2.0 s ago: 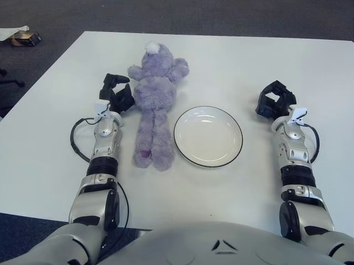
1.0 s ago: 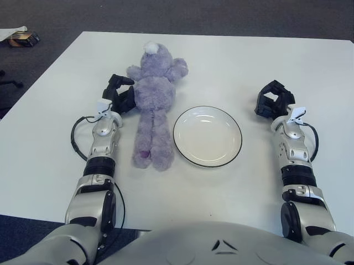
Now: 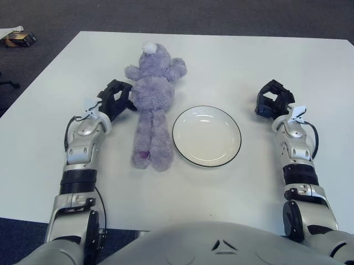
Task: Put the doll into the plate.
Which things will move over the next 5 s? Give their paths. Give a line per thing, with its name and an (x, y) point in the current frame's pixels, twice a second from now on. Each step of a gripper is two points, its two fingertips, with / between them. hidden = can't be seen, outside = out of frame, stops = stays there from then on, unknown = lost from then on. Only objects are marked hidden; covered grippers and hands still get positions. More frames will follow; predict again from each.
purple plush bunny doll: (154, 100) (154, 100) (155, 100) (155, 100) (156, 100) (160, 101) (161, 101) stops
left gripper: (136, 109)/(132, 88) (135, 116)/(131, 97) (138, 117)/(134, 98) (140, 118)/(137, 99) (143, 120)/(141, 102) (149, 123)/(150, 106) (151, 124)/(152, 107) (153, 124)/(155, 108) (155, 123)/(157, 107) (153, 123)/(156, 107) (151, 126)/(153, 107)
right gripper: (263, 96)/(256, 110) (254, 92)/(252, 105) (242, 85)/(242, 91) (230, 78)/(231, 78) (218, 72)/(220, 67) (206, 68)/(210, 59) (199, 69)/(200, 58) (193, 74)/(191, 61) (188, 79)/(184, 63) (190, 88)/(174, 65) (193, 96)/(161, 67)

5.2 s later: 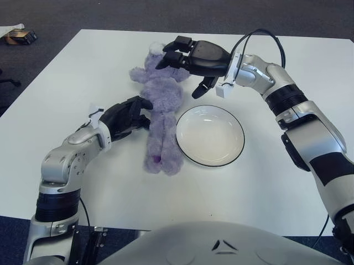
left gripper: (150, 128)/(153, 107) (148, 129)/(150, 104) (145, 129)/(146, 102) (143, 129)/(145, 102) (143, 130)/(145, 103) (144, 131)/(145, 103) (145, 132)/(148, 103) (146, 133)/(150, 104) (147, 133)/(151, 105) (148, 133)/(151, 105) (150, 131)/(152, 105)
right gripper: (193, 98)/(155, 68) (195, 103)/(154, 73) (193, 107)/(151, 76) (189, 108)/(147, 75) (184, 103)/(142, 68) (178, 97)/(134, 60) (174, 98)/(128, 63) (173, 102)/(129, 72) (176, 105)/(135, 79) (180, 106)/(141, 82) (181, 108)/(143, 83)

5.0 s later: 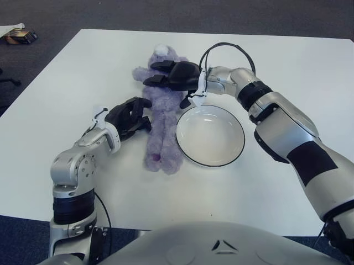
purple plush bunny doll: (164, 103) (166, 103) (167, 103) (169, 102) (171, 101) (172, 100) (170, 96) (167, 88) (167, 78) (177, 63) (186, 51)
left gripper: (150, 131)/(152, 105) (150, 131)/(152, 105) (150, 132)/(151, 105) (149, 132)/(150, 105) (149, 132)/(149, 106) (148, 132)/(148, 106) (147, 132)/(148, 106) (146, 132)/(147, 105) (146, 133)/(147, 105) (146, 132)/(148, 105) (145, 122)/(148, 106)
right gripper: (181, 108)/(143, 83) (181, 108)/(149, 82) (181, 107)/(154, 81) (183, 106)/(158, 82) (185, 104)/(161, 82) (185, 103)/(165, 78) (182, 97)/(171, 68) (179, 89)/(176, 57) (179, 82)/(181, 50) (184, 70)/(189, 49) (188, 59)/(194, 50)

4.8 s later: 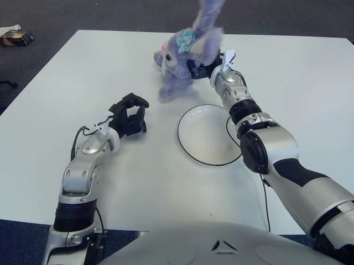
purple plush bunny doll: (186, 51) (185, 51) (182, 56) (193, 57) (199, 57) (201, 58) (207, 59) (217, 60) (226, 61) (241, 63) (252, 65)
left gripper: (145, 132)/(148, 106) (144, 108)/(148, 105) (144, 105)/(144, 102) (149, 105)/(142, 94) (154, 105)/(140, 80) (162, 105)/(146, 66) (164, 103)/(150, 59) (163, 101)/(152, 57) (162, 102)/(153, 61) (160, 102)/(153, 64) (160, 103)/(152, 65)
right gripper: (188, 61)/(194, 50) (188, 56)/(195, 49) (194, 49)/(200, 47) (204, 53)/(201, 70) (209, 54)/(203, 80) (211, 55)/(203, 81) (215, 58)/(208, 83) (221, 62)/(215, 86) (230, 63)/(226, 90) (247, 68)/(245, 91) (258, 75)/(258, 93)

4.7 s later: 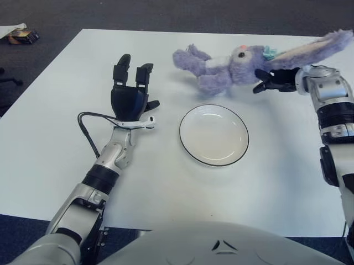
purple plush bunny doll: (249, 65) (254, 65) (260, 66) (260, 66) (260, 66) (260, 66) (260, 66) (260, 66) (260, 66) (257, 64) (252, 61)
left gripper: (159, 102)/(152, 65) (160, 103)/(153, 66) (160, 104)/(153, 67) (162, 104)/(154, 68) (164, 105)/(156, 69) (165, 106)/(156, 70) (165, 106)/(156, 71) (166, 106)/(157, 72) (166, 106)/(156, 73) (165, 105)/(154, 73) (163, 104)/(153, 72)
right gripper: (256, 71)/(254, 92) (260, 77)/(261, 94) (264, 84)/(268, 96) (268, 79)/(272, 100) (278, 74)/(280, 98) (288, 69)/(288, 92) (289, 69)/(289, 93) (289, 69)/(289, 93) (289, 69)/(289, 93) (282, 66)/(283, 79) (269, 62)/(274, 56)

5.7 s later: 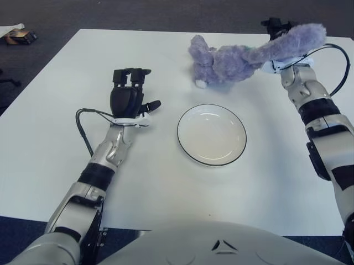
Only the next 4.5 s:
purple plush bunny doll: (246, 57) (249, 60) (252, 62) (253, 65) (254, 70) (250, 77) (248, 80) stops
left gripper: (160, 102)/(151, 71) (161, 79)/(149, 45) (163, 60)/(149, 23) (168, 54)/(153, 16) (170, 52)/(155, 14) (169, 53)/(155, 15) (169, 55)/(155, 17) (169, 59)/(156, 23) (171, 63)/(159, 28) (177, 65)/(167, 30)
right gripper: (252, 55)/(261, 23) (266, 59)/(283, 35) (279, 63)/(302, 45) (286, 68)/(310, 52) (304, 78)/(331, 58) outside outside outside outside (310, 48)/(337, 19)

